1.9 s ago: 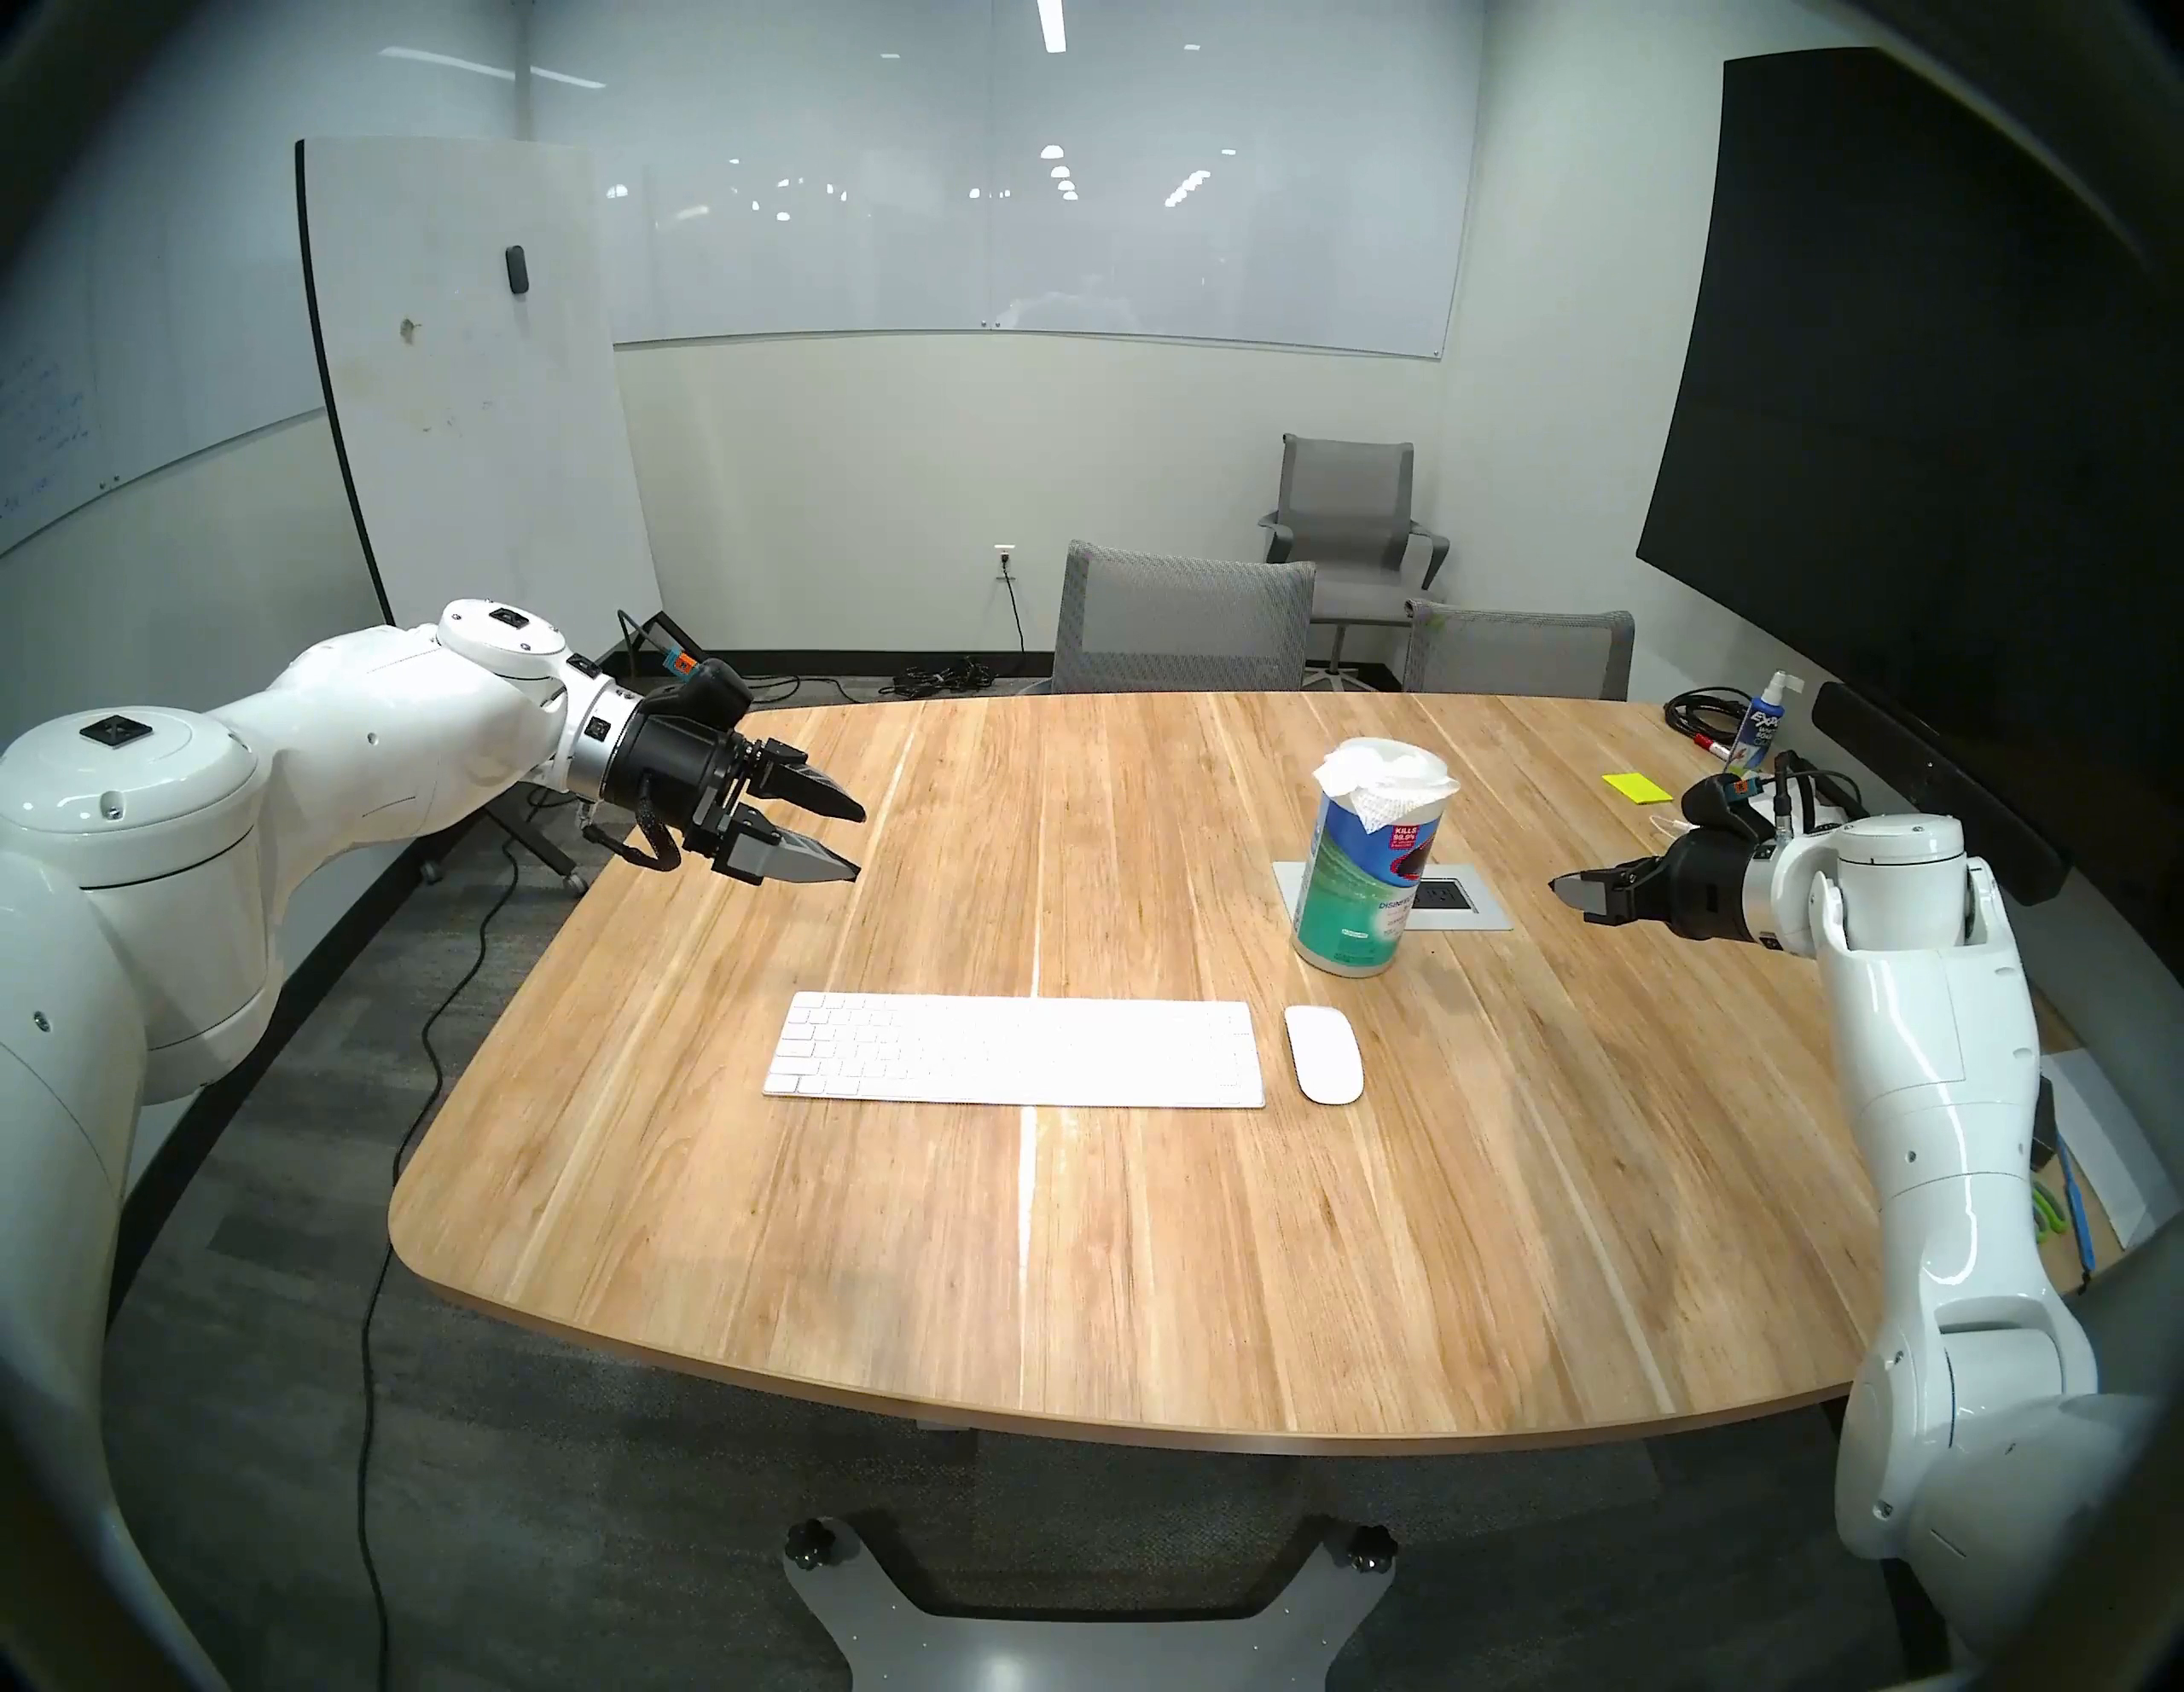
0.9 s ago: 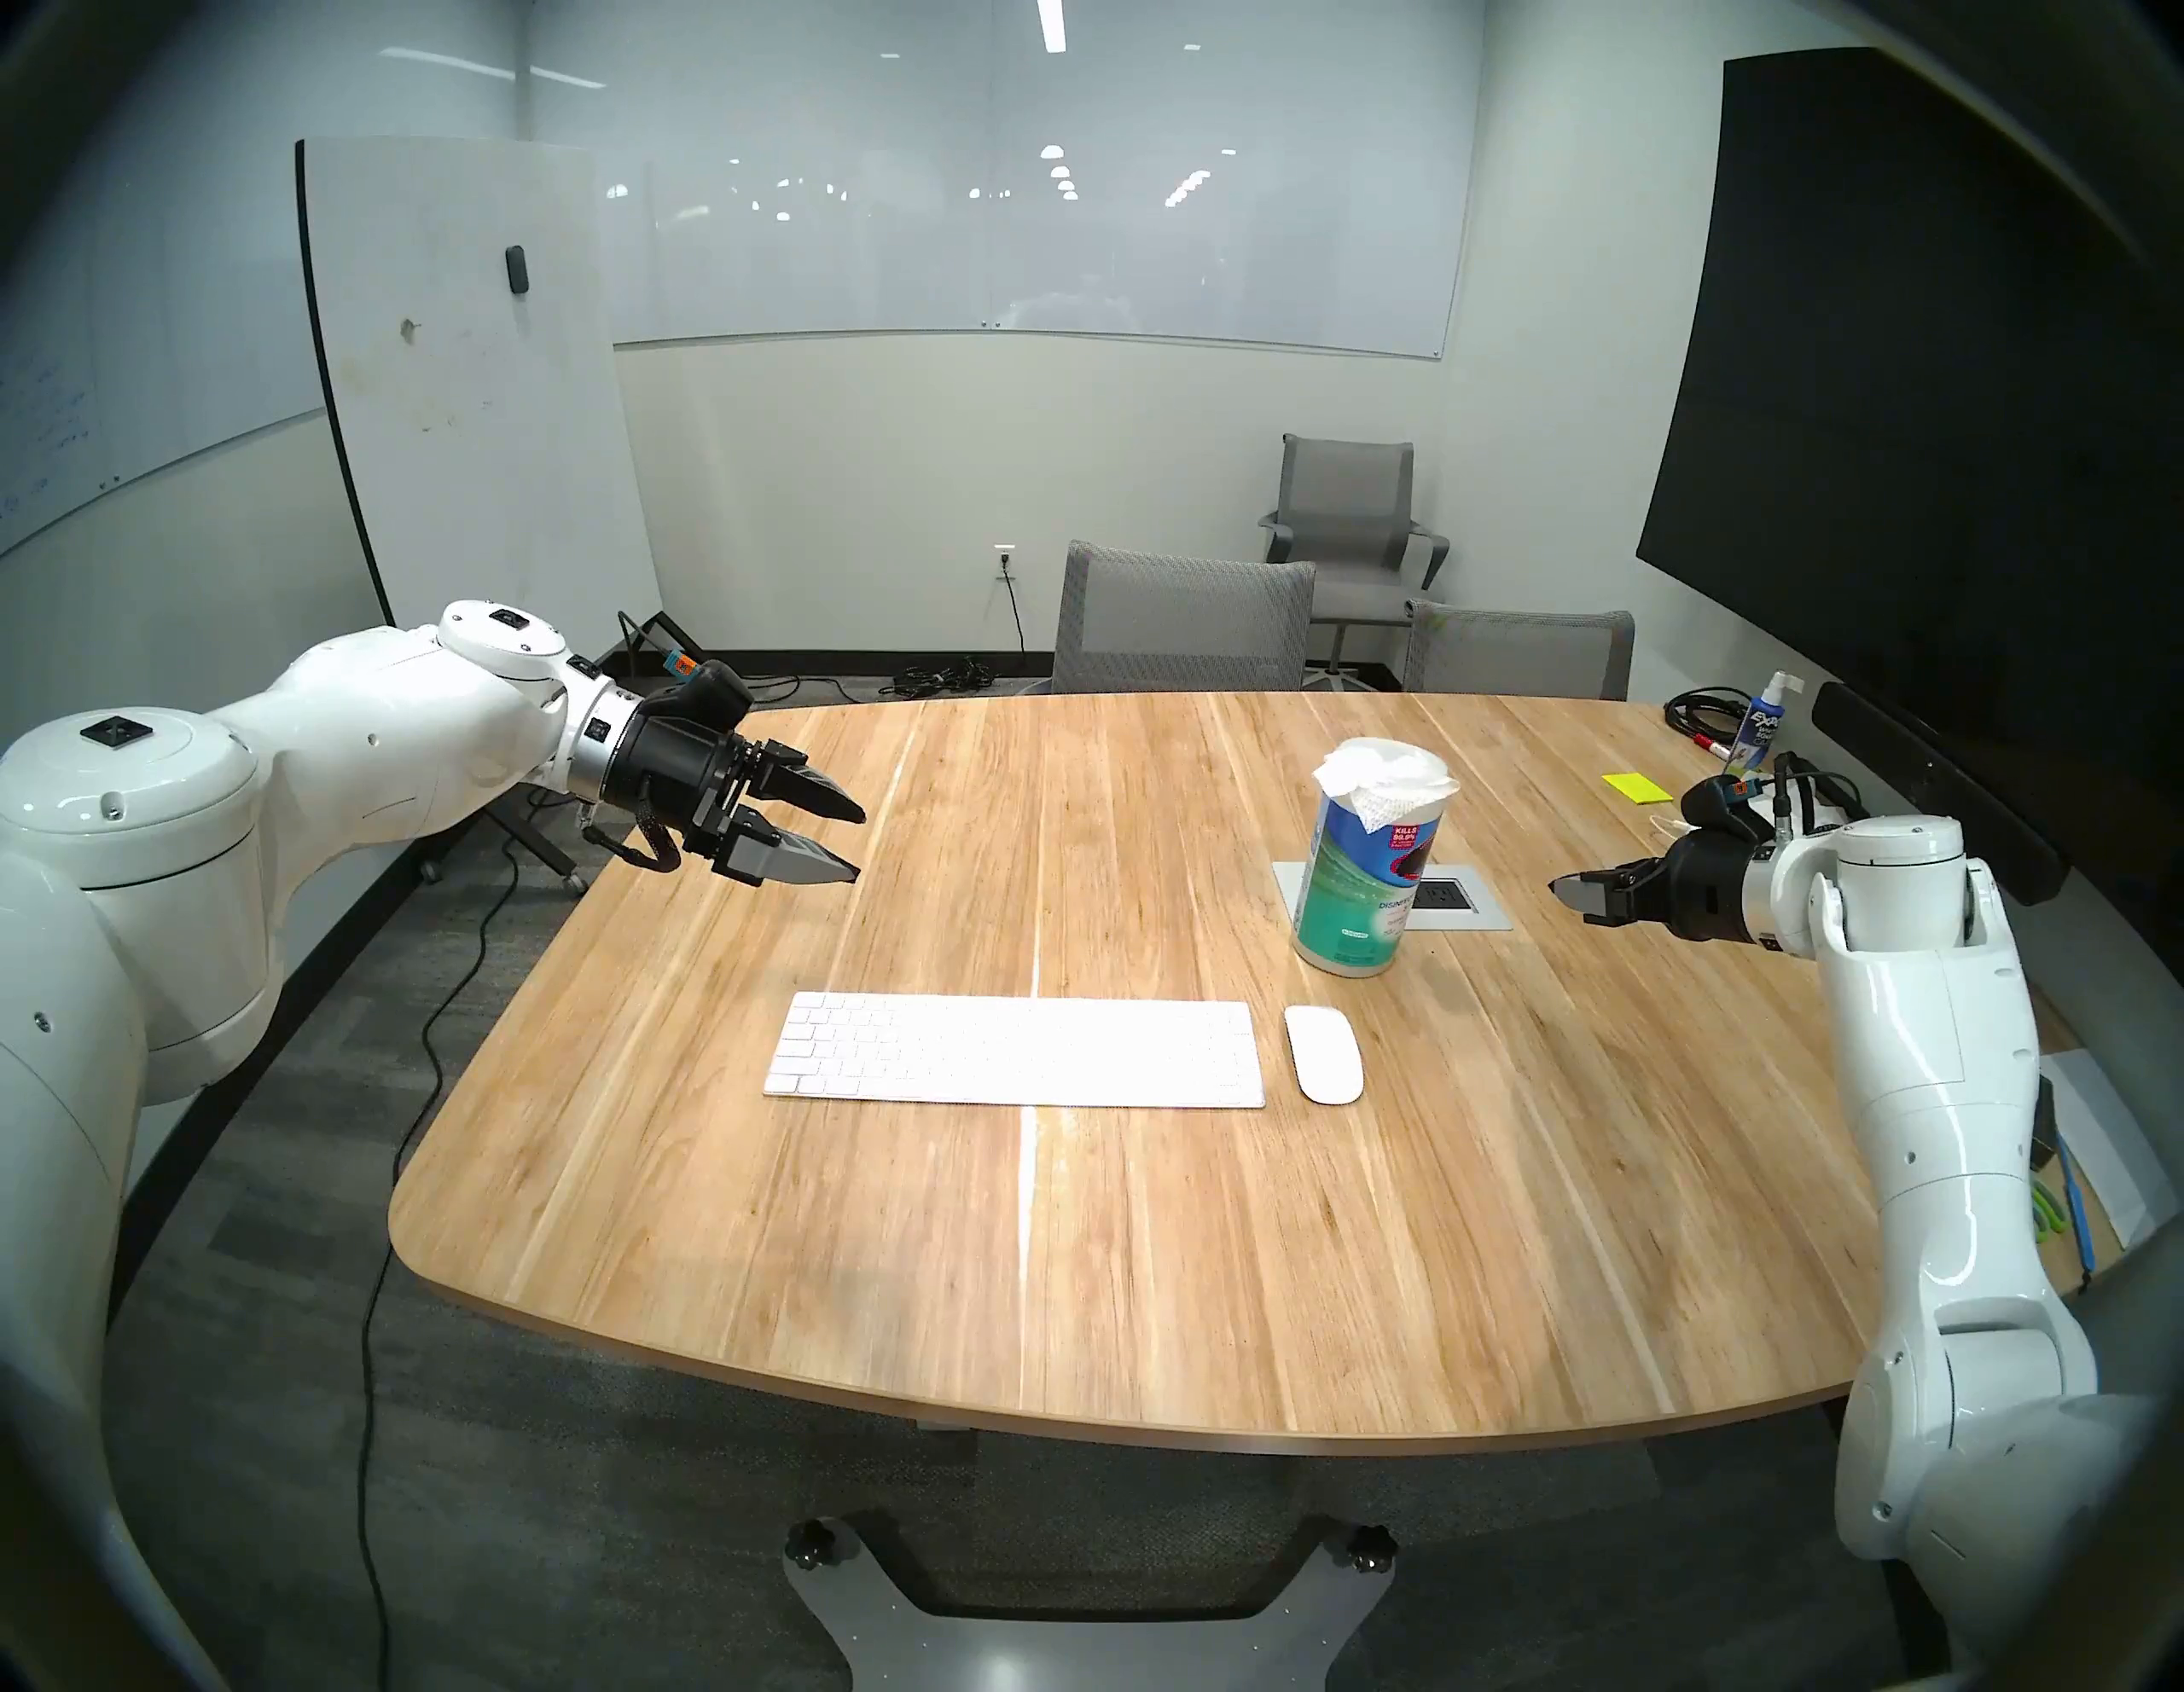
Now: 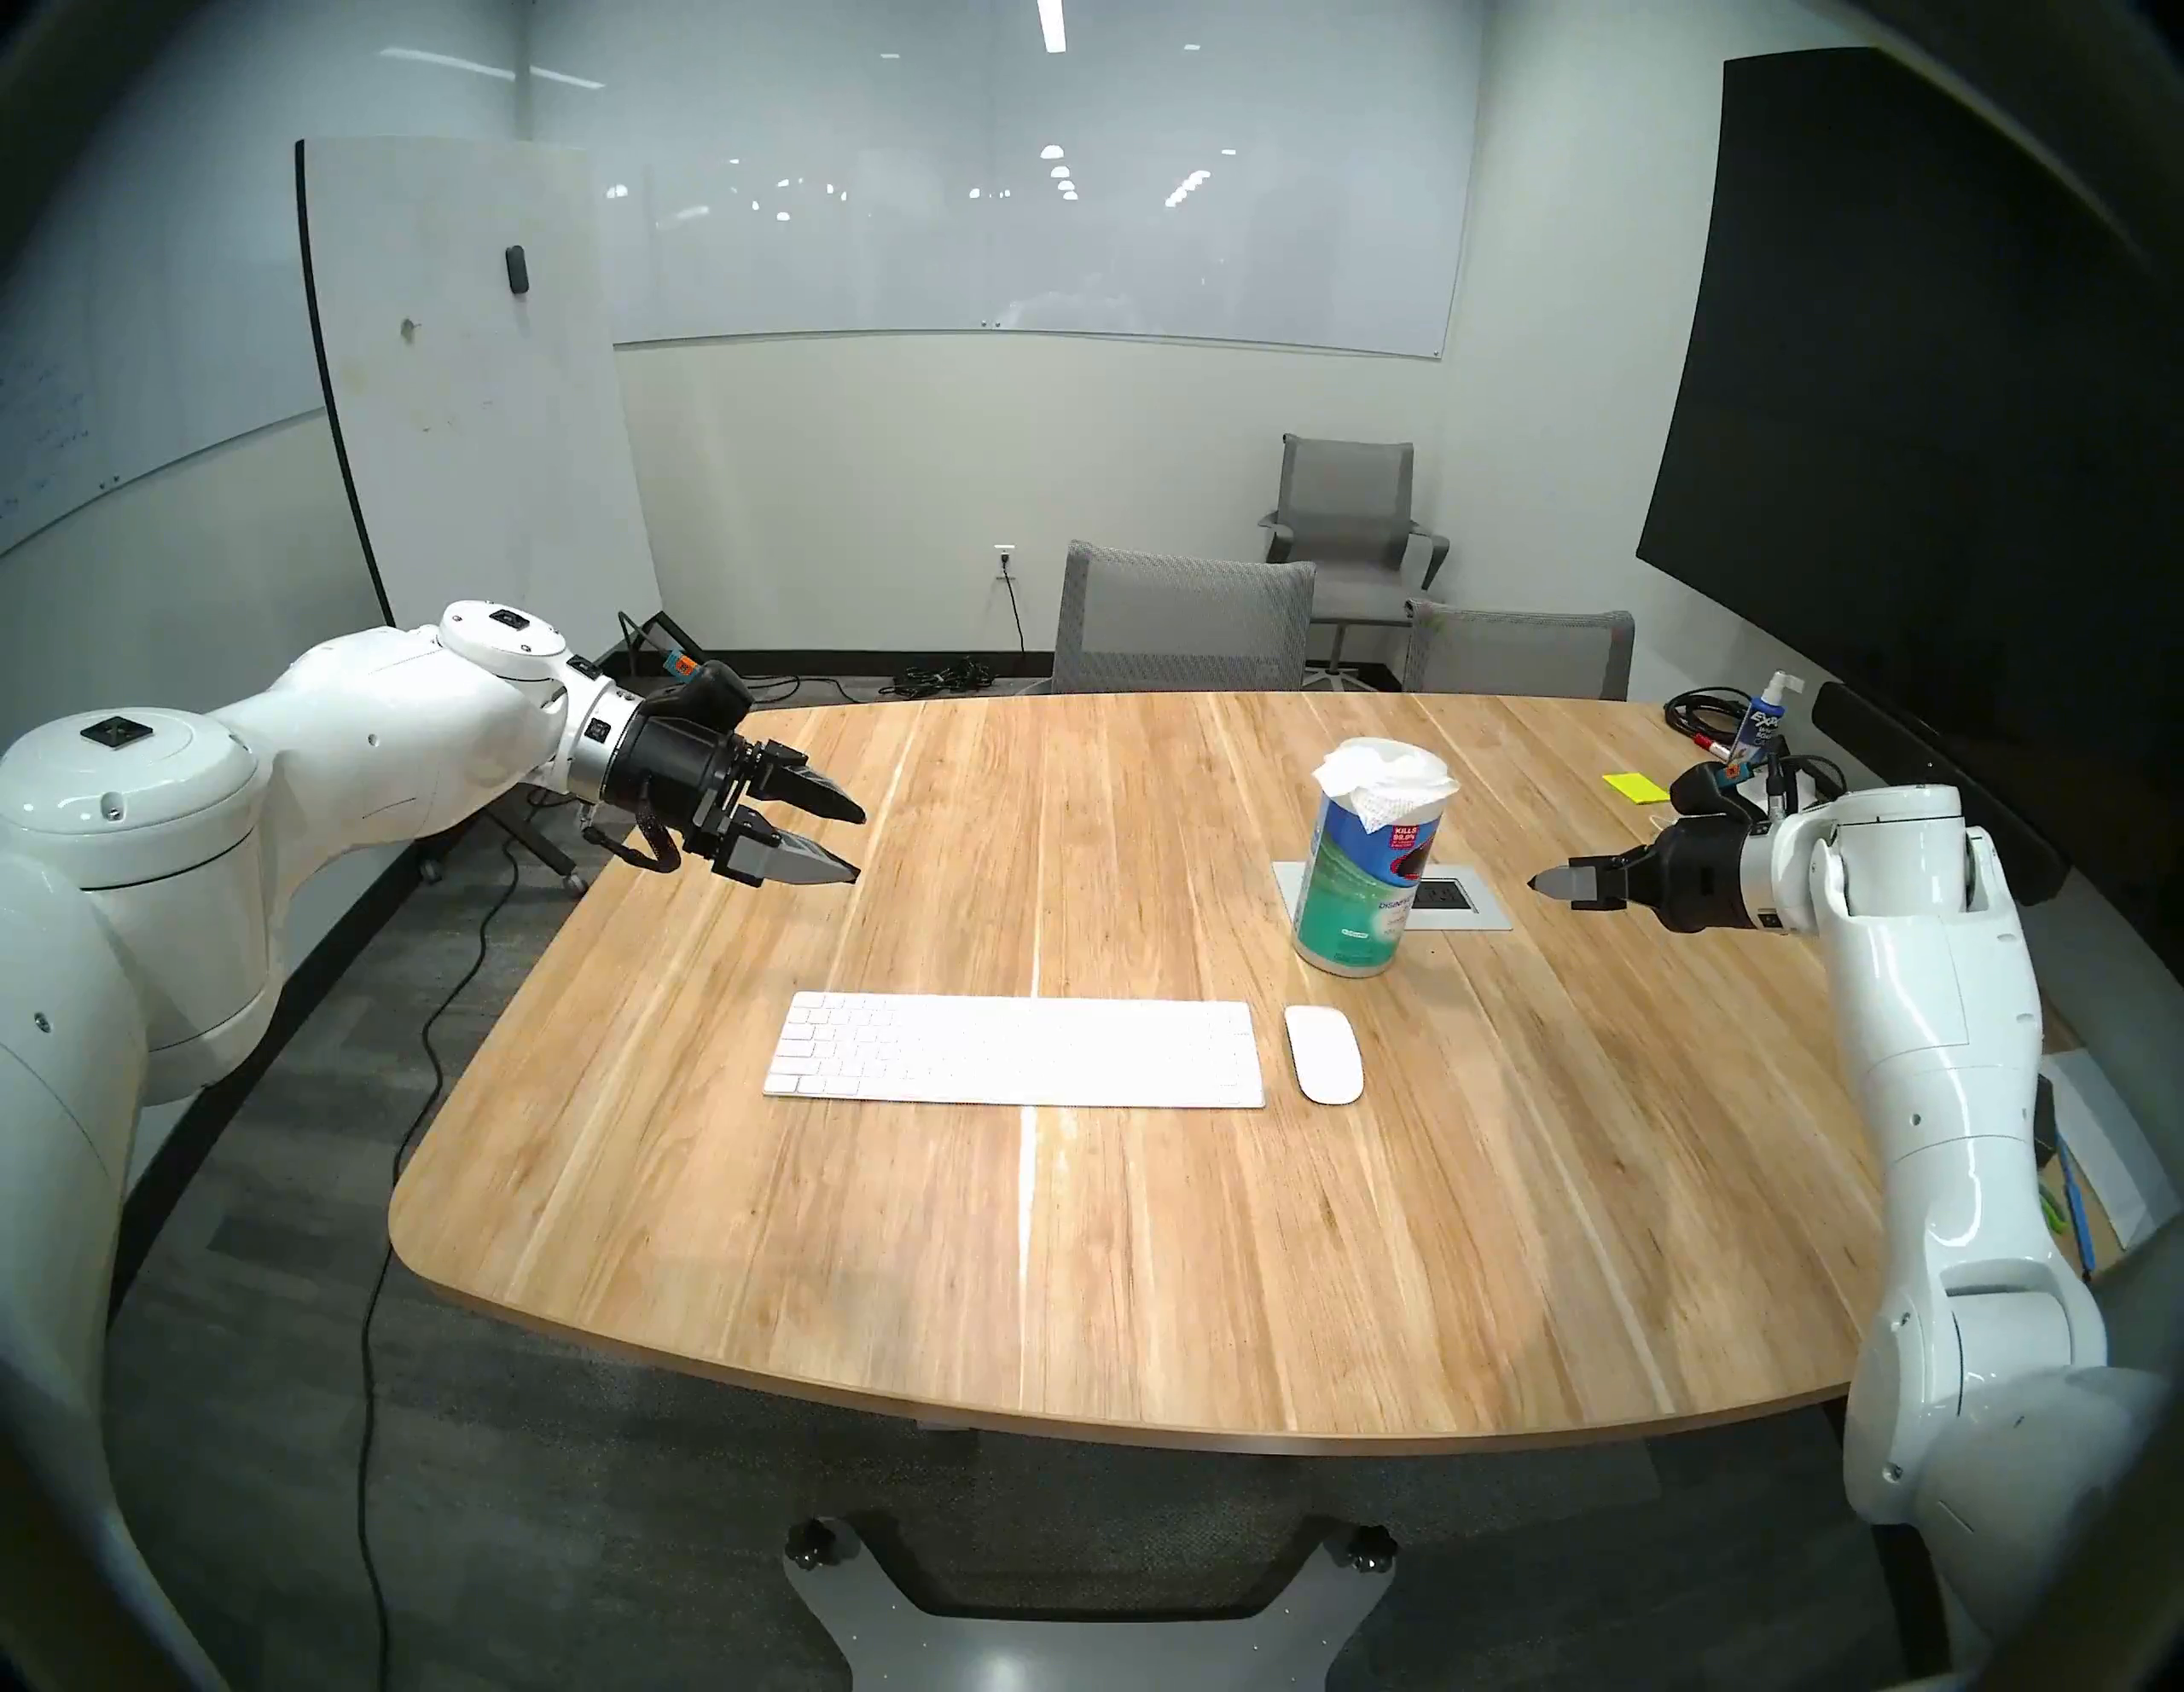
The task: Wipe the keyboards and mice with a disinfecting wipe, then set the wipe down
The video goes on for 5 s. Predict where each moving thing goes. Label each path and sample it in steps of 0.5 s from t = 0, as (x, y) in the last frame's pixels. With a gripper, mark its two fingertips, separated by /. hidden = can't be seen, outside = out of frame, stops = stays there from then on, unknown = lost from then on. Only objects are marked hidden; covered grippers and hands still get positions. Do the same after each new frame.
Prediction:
robot's right gripper: (1594, 879)/(1533, 882) (1565, 847)/(1501, 847) (1544, 785)/(1480, 778) (1521, 754)/(1457, 747) (1498, 722)/(1432, 716) (1495, 732)/(1424, 726) (1498, 734)/(1426, 726) (1496, 760)/(1425, 751) (1500, 763)/(1429, 754) stops

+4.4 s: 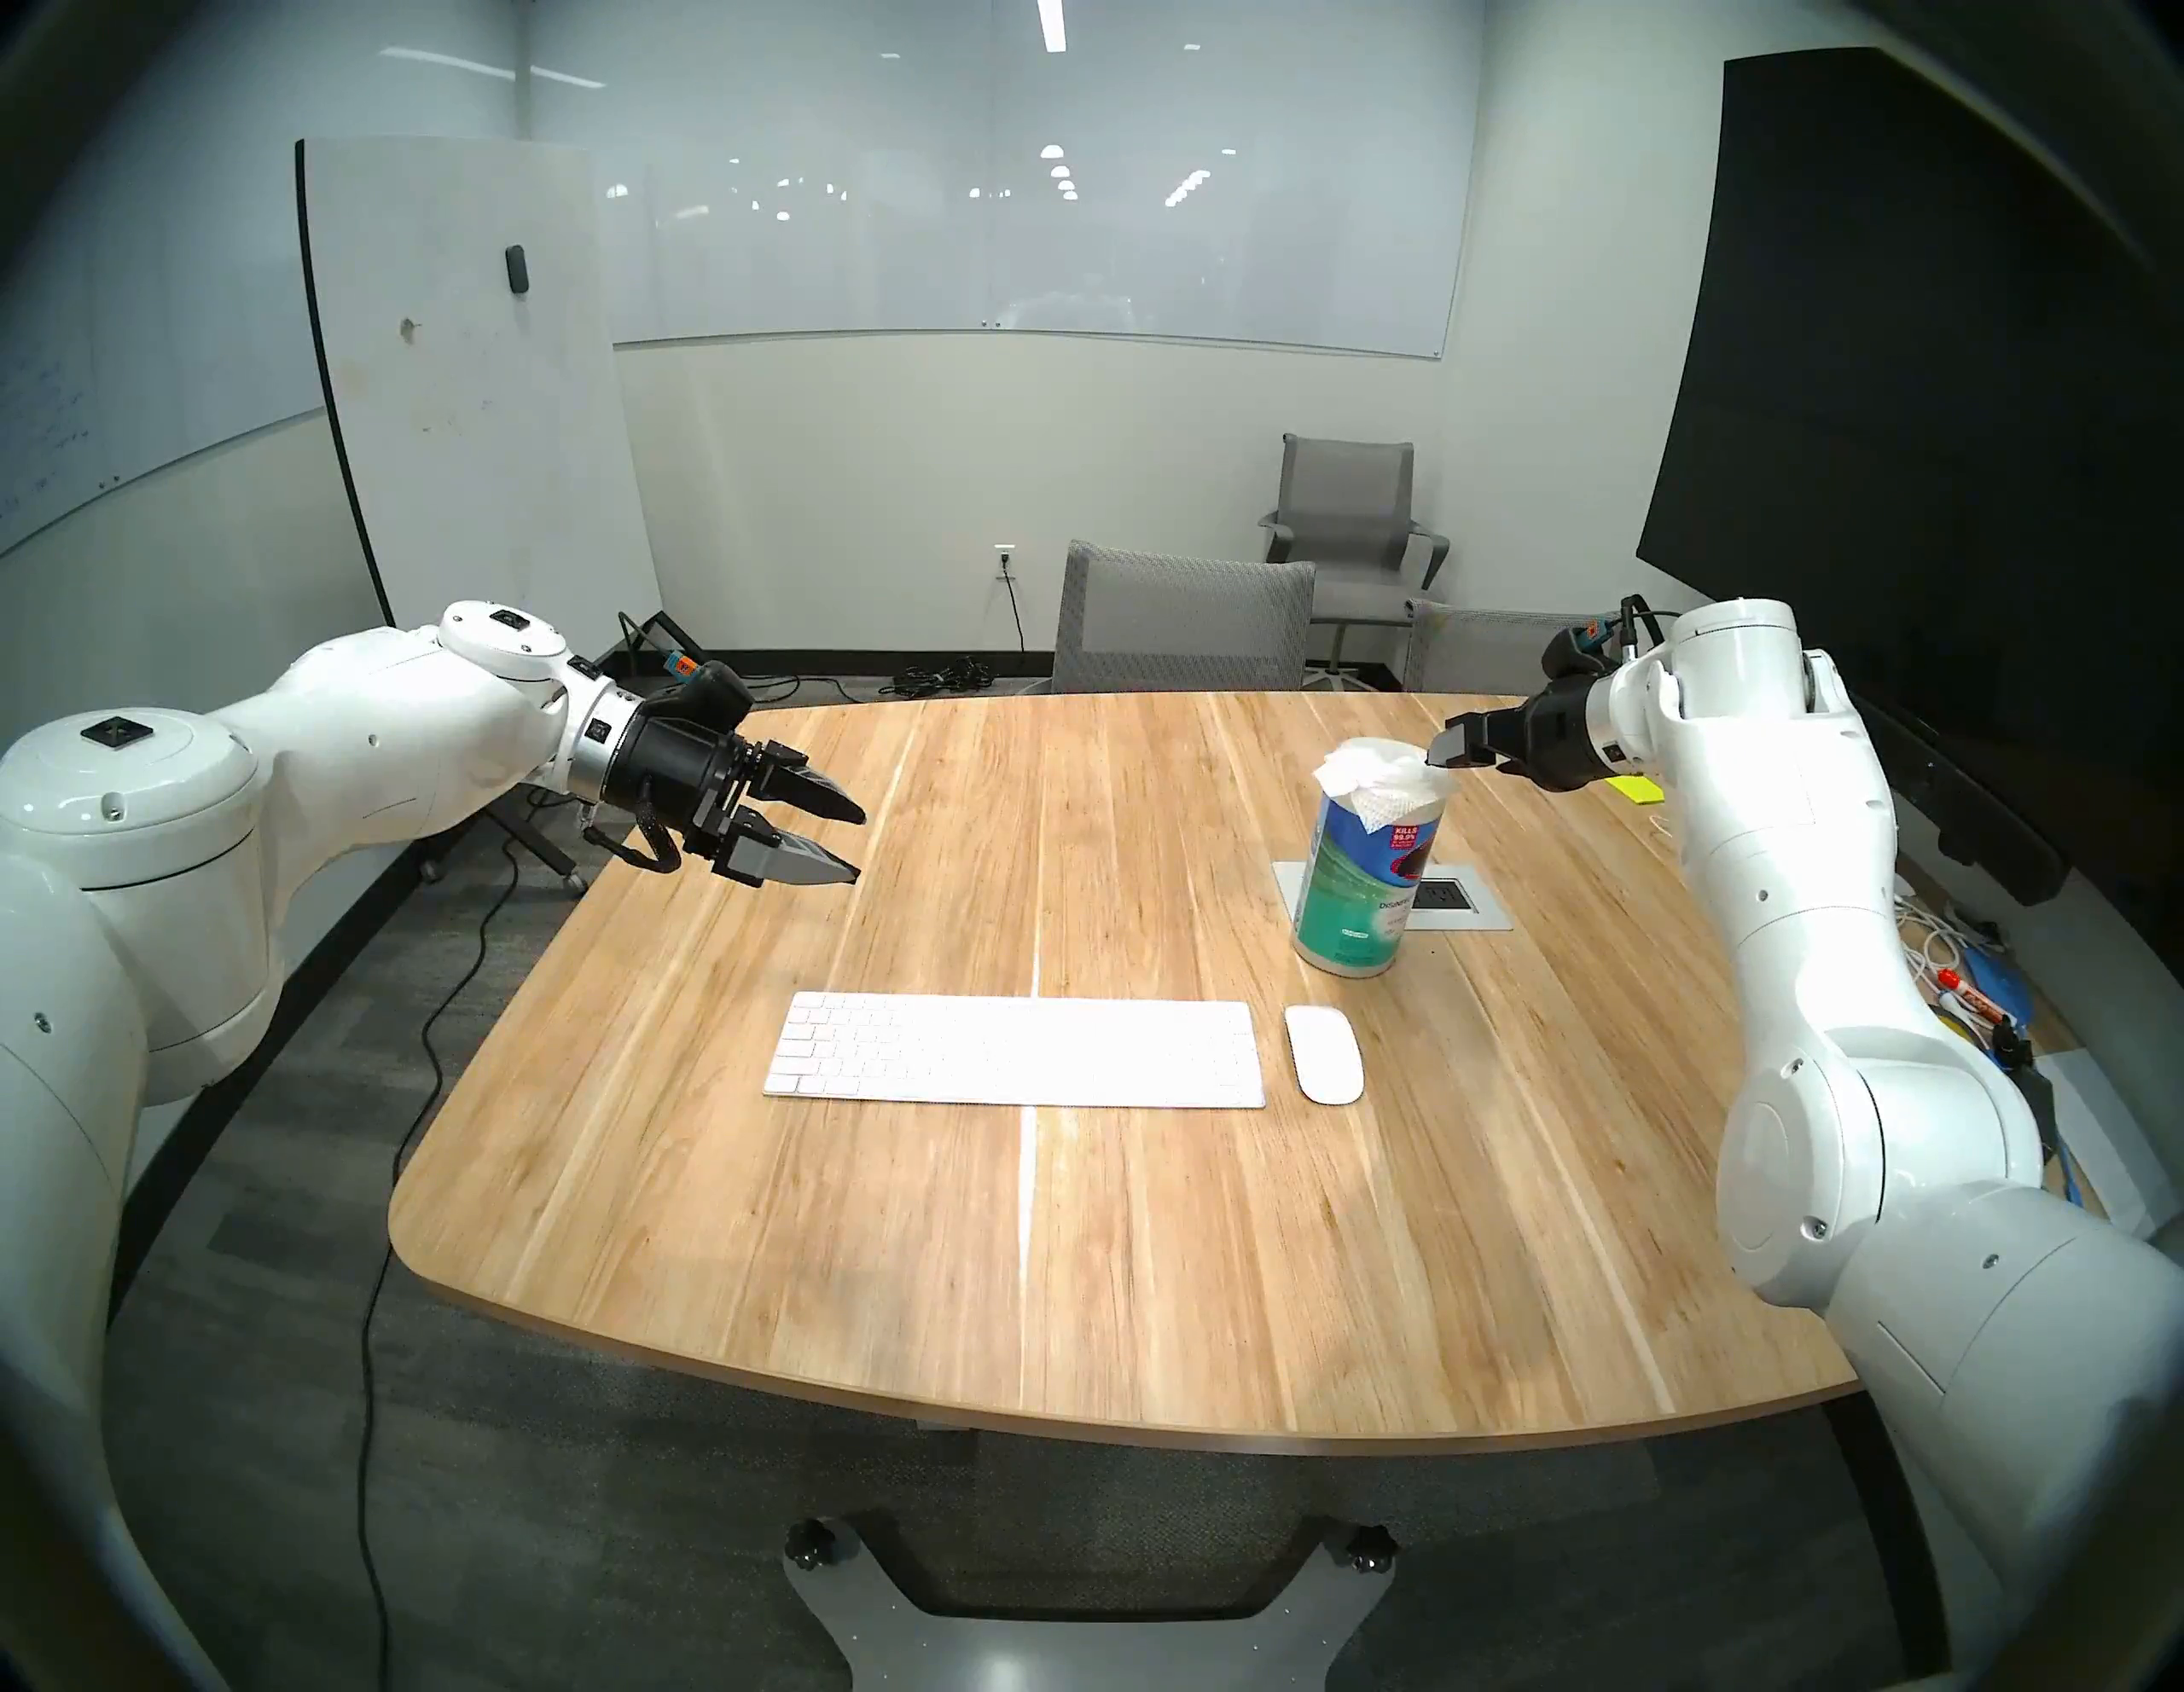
robot's left gripper: (864, 817)/(858, 868) (864, 817)/(858, 868) (864, 817)/(858, 868) (864, 817)/(858, 868) (864, 817)/(858, 868) (864, 817)/(858, 868) (864, 817)/(858, 868) (864, 817)/(858, 868) (876, 823)/(872, 876) (902, 804)/(907, 859) (945, 786)/(954, 842)

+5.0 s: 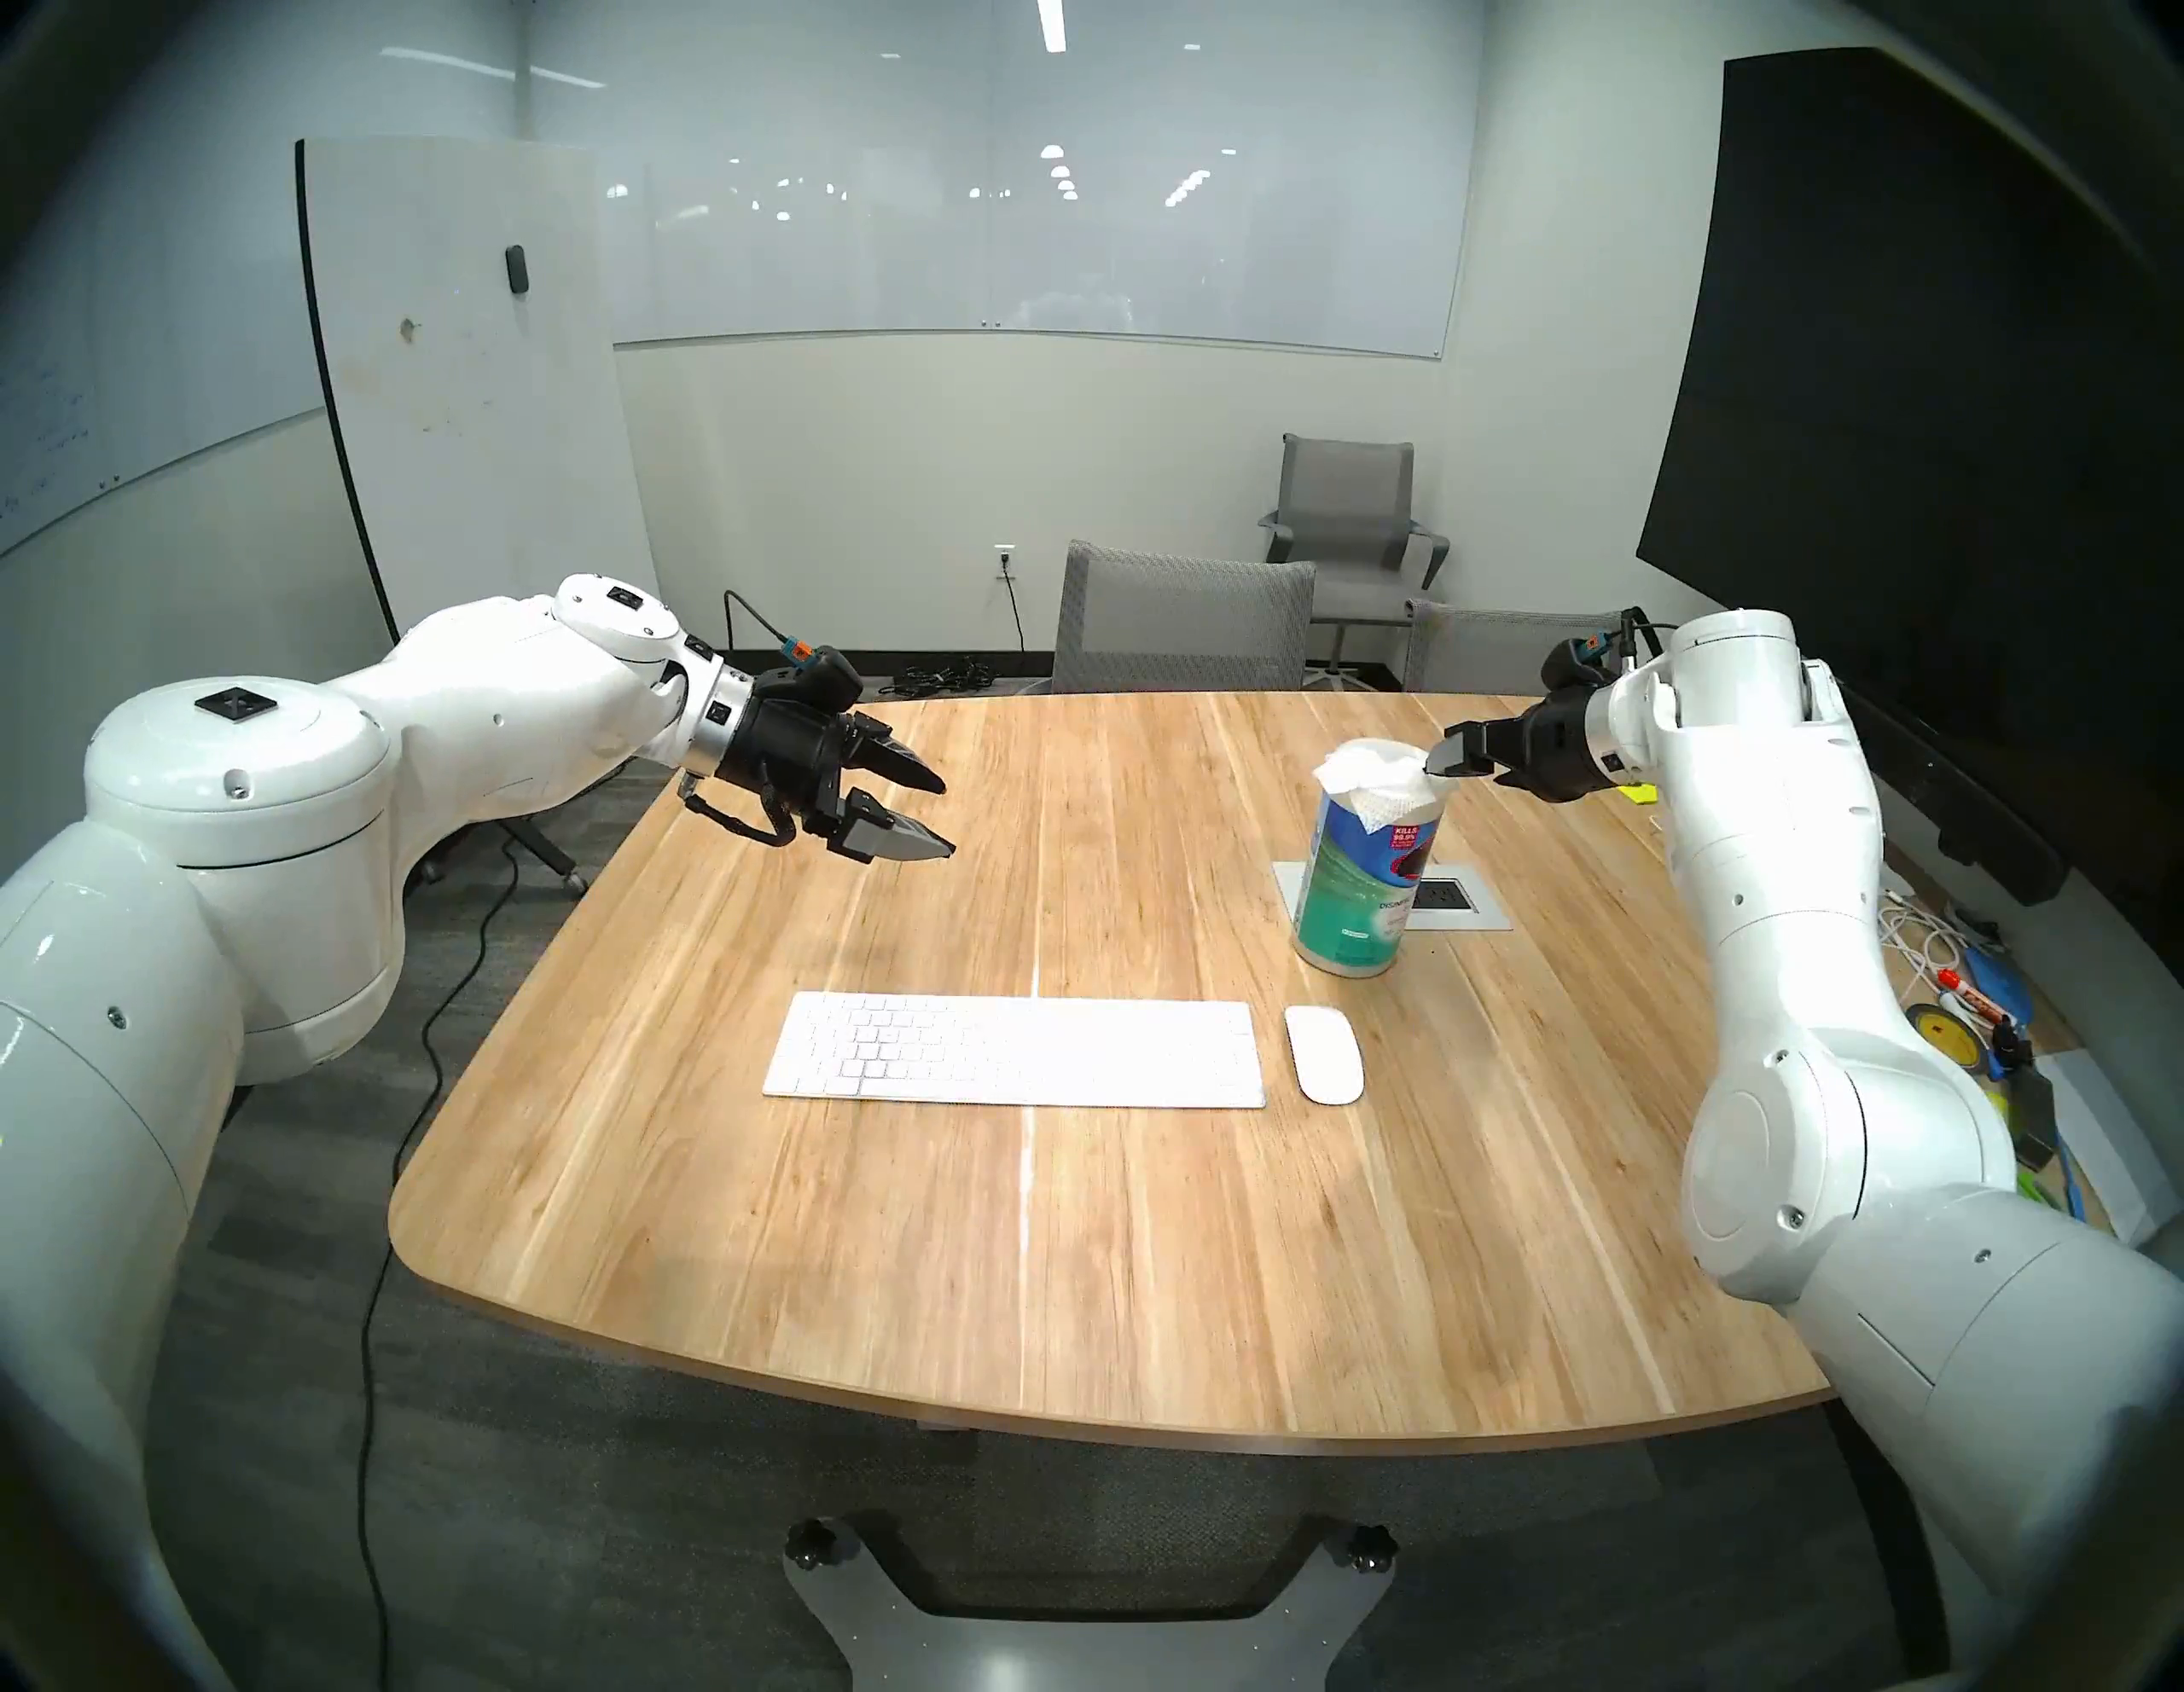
robot's left gripper: (945, 786)/(954, 842) (970, 774)/(979, 831) (1000, 763)/(1012, 819) (1030, 763)/(1043, 819) (1065, 759)/(1076, 817) (1098, 767)/(1100, 828) (1094, 760)/(1096, 822) (1113, 756)/(1116, 819) (1162, 761)/(1169, 828) (1209, 768)/(1217, 836) (1242, 767)/(1257, 834)

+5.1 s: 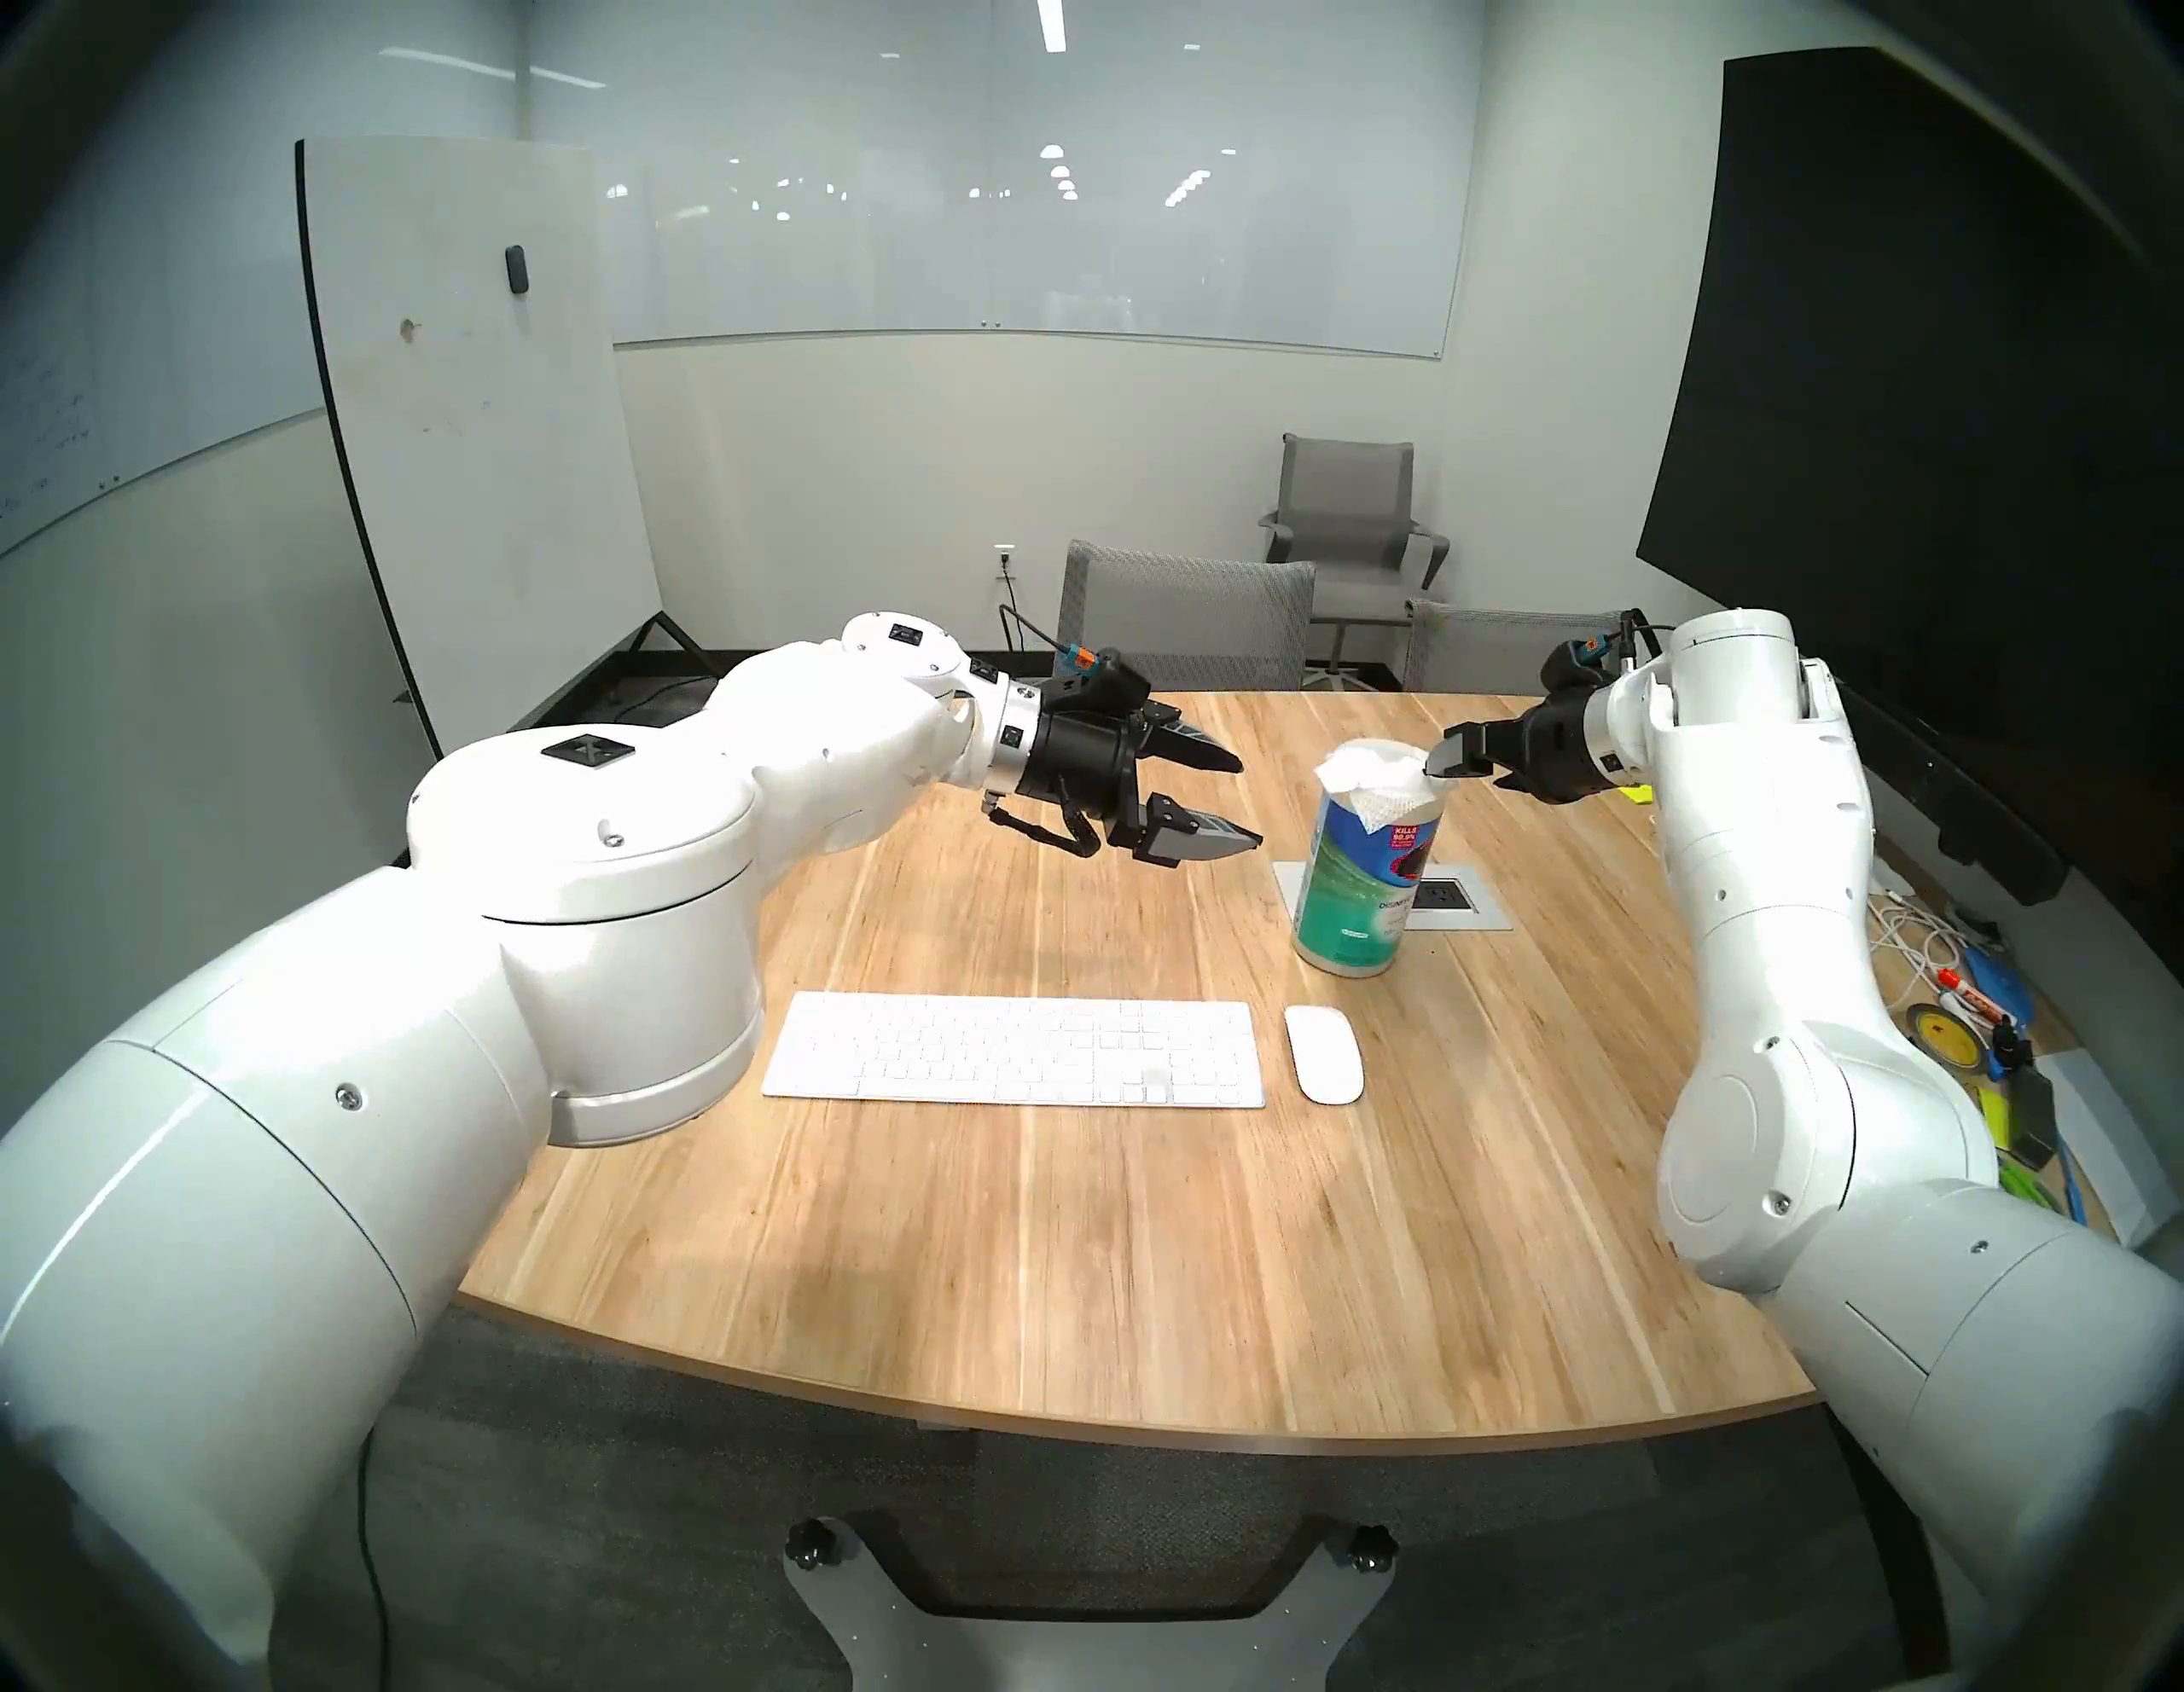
robot's left gripper: (1247, 765)/(1263, 833) (1261, 758)/(1285, 823) (1268, 761)/(1299, 822) (1274, 757)/(1311, 816) (1282, 758)/(1325, 813) (1285, 759)/(1332, 812) (1290, 756)/(1341, 808) stops

